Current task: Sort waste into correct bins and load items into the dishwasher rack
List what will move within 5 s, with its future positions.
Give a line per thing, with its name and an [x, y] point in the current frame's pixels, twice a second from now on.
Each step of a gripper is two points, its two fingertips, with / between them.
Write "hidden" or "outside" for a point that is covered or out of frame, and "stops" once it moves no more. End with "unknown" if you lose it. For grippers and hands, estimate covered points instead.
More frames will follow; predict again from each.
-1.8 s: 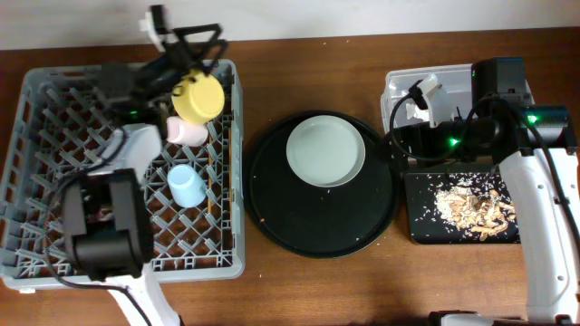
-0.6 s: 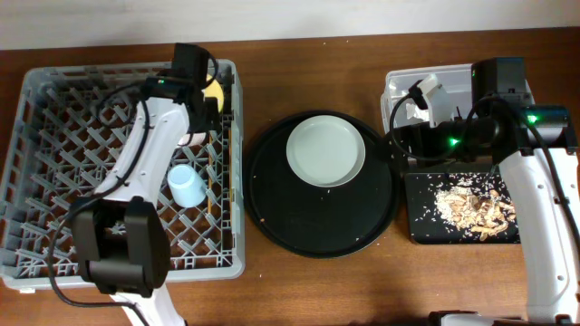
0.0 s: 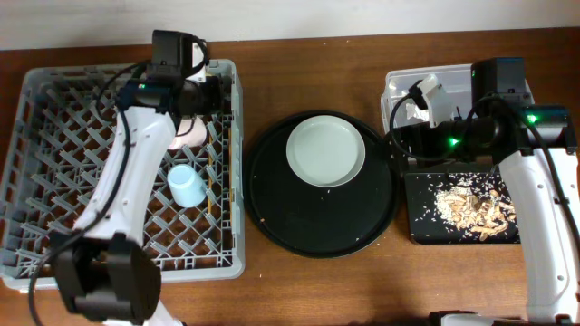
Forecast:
pale grey plate: [325, 150] [325, 150] [325, 150] [326, 151] [329, 153] [224, 78] [199, 105] [209, 121] stops
robot's left gripper: [208, 97]/[224, 95] [285, 150]/[314, 156] [291, 154]/[313, 158] [283, 155]/[299, 156] [296, 151]/[296, 151] [186, 99]/[186, 99] [181, 105]/[181, 105] [181, 110]/[204, 112] [131, 80]/[185, 63] [127, 101]/[178, 82] [128, 102]/[178, 83]
robot's right gripper: [374, 150]/[408, 142] [374, 150]/[408, 142] [374, 151]/[408, 142] [374, 150]/[408, 142] [374, 151]/[408, 142] [374, 150]/[408, 142] [374, 150]/[408, 142] [374, 150]/[408, 142] [374, 150]/[408, 142] [374, 150]/[408, 142] [486, 176]/outside

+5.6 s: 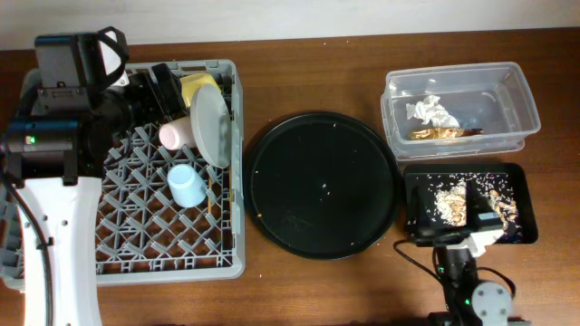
robot's left gripper: [128, 102]/[179, 83] [128, 102]/[179, 83] [128, 102]/[179, 83] [109, 152]/[166, 134] [114, 197]/[164, 188] [138, 210]/[188, 205] [141, 207]/[193, 208] stops
robot's right gripper: [417, 186]/[466, 181] [409, 195]/[455, 195] stops

